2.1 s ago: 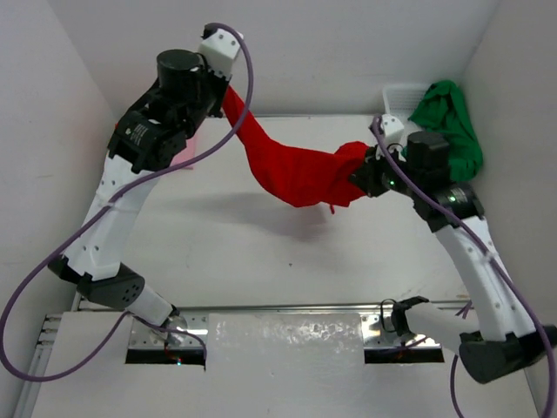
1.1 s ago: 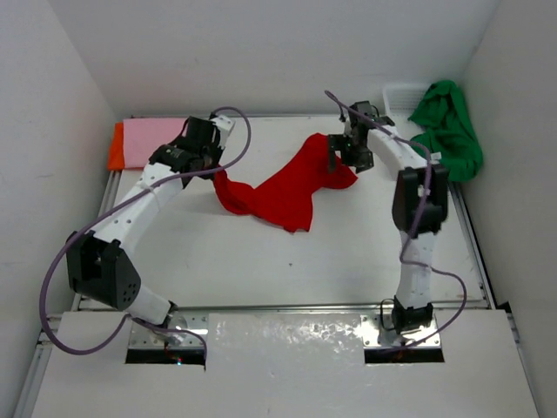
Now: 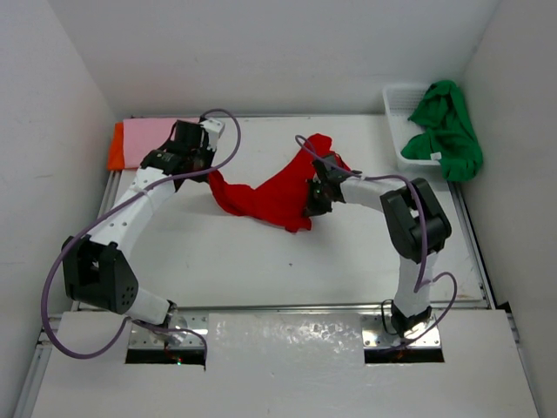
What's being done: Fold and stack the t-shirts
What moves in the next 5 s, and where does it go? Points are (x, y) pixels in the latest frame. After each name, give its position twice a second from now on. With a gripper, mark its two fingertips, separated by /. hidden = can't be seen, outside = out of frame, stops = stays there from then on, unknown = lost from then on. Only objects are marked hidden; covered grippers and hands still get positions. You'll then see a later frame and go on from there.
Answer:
red t-shirt: (285, 188) (284, 191) (282, 194) (280, 195) (280, 195) (280, 195) (287, 189) (296, 159) (270, 82) (282, 159) (289, 210)
robot's left gripper: (202, 171)/(204, 172) (204, 172)/(205, 173) (206, 172)/(207, 173) (206, 172)/(208, 173) (206, 172)/(208, 173) (206, 172)/(208, 173) (171, 185)/(173, 186) (188, 96)/(190, 97) (163, 43)/(165, 44) (181, 196)/(183, 197) (175, 258)/(176, 259)
robot's right gripper: (305, 214)/(306, 214) (313, 190)/(314, 190) (271, 165)/(282, 162) (267, 180)/(274, 176) (295, 190)/(312, 186) (303, 195)/(304, 194) (354, 210)/(354, 210) (348, 111)/(349, 111) (419, 29)/(419, 29) (382, 218)/(382, 218) (375, 263)/(375, 264)

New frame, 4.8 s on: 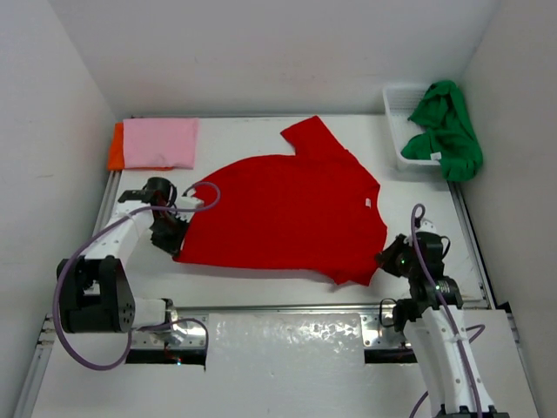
red t-shirt: (289, 211) (290, 207) (259, 119) (316, 58) (308, 109) (297, 165) (289, 200) (291, 188) stops
robot's left gripper: (177, 255)/(178, 256) (175, 245)/(177, 246) (170, 61)/(172, 62) (168, 21)/(170, 22) (186, 141)/(187, 142) (186, 246)/(187, 248) (184, 236)/(186, 237) (192, 211)/(194, 211) (195, 205)/(197, 206) (195, 202)/(197, 203) (159, 153)/(169, 154)
robot's right gripper: (376, 255)/(377, 255) (373, 259)/(373, 259) (368, 99)/(369, 99) outside (395, 181)/(395, 181) (372, 253)/(373, 253) (373, 247)/(373, 247) (372, 196)/(372, 196) (365, 187)/(366, 188) (364, 179)/(365, 179) (361, 168)/(361, 168)

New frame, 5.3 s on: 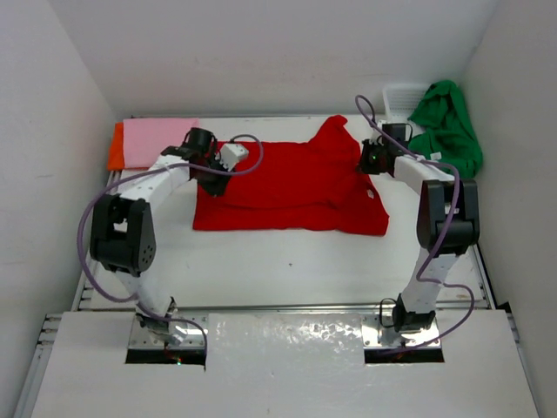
red t-shirt: (290, 184) (290, 184) (290, 184) (289, 184) (286, 199) (283, 220) stops
robot's left gripper: (219, 190)/(222, 193) (183, 172)/(196, 175) (187, 215)/(205, 217) (198, 223)/(204, 223) (185, 230)/(186, 230) (159, 255)/(177, 262) (285, 156)/(293, 167) (323, 234)/(332, 243) (323, 240)/(330, 248) (322, 241)/(329, 247) (327, 237)/(328, 238)
robot's right gripper: (357, 169)/(358, 169) (357, 167)/(385, 169) (367, 223)/(389, 232) (371, 225)/(377, 228) (379, 245)/(380, 245) (368, 261)/(390, 273) (373, 197)/(378, 198) (352, 202)/(359, 204) (346, 207)/(351, 207) stops

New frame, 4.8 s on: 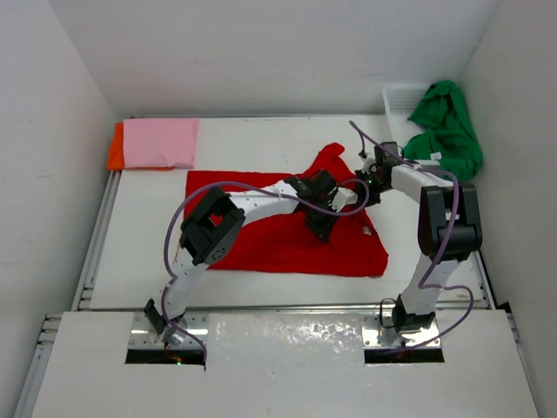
robot's left gripper: (326, 241)/(328, 242) (321, 222)/(322, 223) (301, 212)/(302, 213) (295, 198)/(296, 199) (287, 196)/(292, 203) (232, 171)/(250, 186) (165, 246)/(188, 256) (173, 252)/(185, 258) (160, 170)/(181, 177) (184, 181)/(202, 182) (186, 176)/(204, 177)
robot's right gripper: (349, 207)/(349, 207) (348, 205)/(348, 205) (341, 189)/(341, 189) (338, 190)/(341, 190) (348, 184)/(361, 185) (368, 241)/(392, 248) (372, 256)/(376, 258) (374, 261)/(387, 267) (369, 152)/(381, 154) (337, 150)/(351, 154) (339, 144)/(345, 147)

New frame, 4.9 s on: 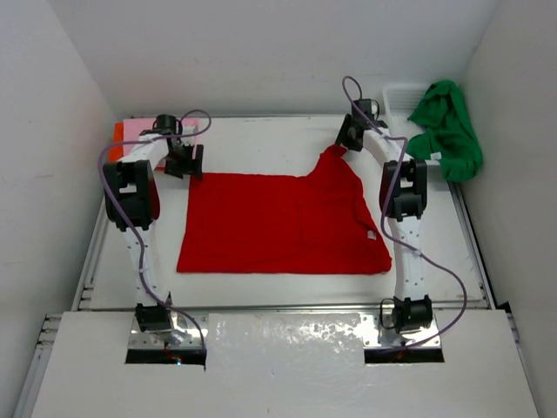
robot's left gripper: (185, 177)/(202, 178) (198, 174)/(207, 174) (204, 182)/(205, 182) (192, 203)/(194, 204) (196, 199)/(197, 200) (198, 198)/(199, 199) (199, 198)/(200, 199) (199, 199)/(201, 199) (199, 194)/(201, 195) (199, 190)/(200, 191) (198, 186)/(199, 187)
robot's right gripper: (339, 144)/(348, 148) (333, 144)/(334, 144) (327, 140)/(328, 140) (332, 177)/(333, 177) (333, 134)/(346, 138) (321, 155)/(336, 157) (319, 152)/(335, 156) (319, 148)/(320, 148) (315, 153)/(315, 153) (313, 150)/(313, 150) (339, 185)/(339, 185)

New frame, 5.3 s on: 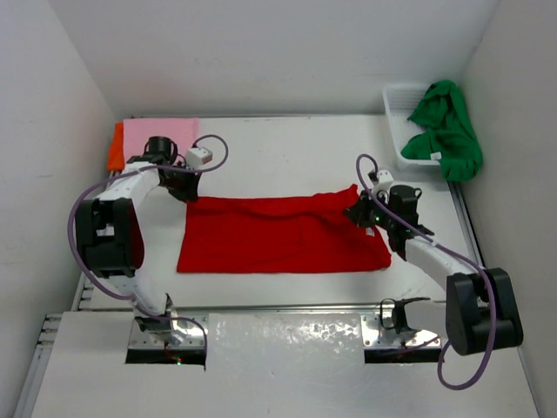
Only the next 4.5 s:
robot's left gripper: (197, 199)/(198, 199) (190, 213)/(192, 216) (186, 215)/(191, 223) (257, 182)/(262, 191) (315, 212)/(318, 219) (317, 207)/(321, 215) (335, 218)/(338, 226) (344, 234)/(346, 243) (345, 238)/(345, 239) (325, 248)/(325, 258)
robot's right gripper: (344, 210)/(344, 210) (351, 226)/(351, 226) (350, 231)/(350, 231) (357, 240)/(369, 243) (358, 226)/(374, 233) (353, 235)/(355, 236) (356, 265)/(360, 265) (361, 262)/(366, 264) (363, 257)/(367, 259) (356, 249)/(360, 250)

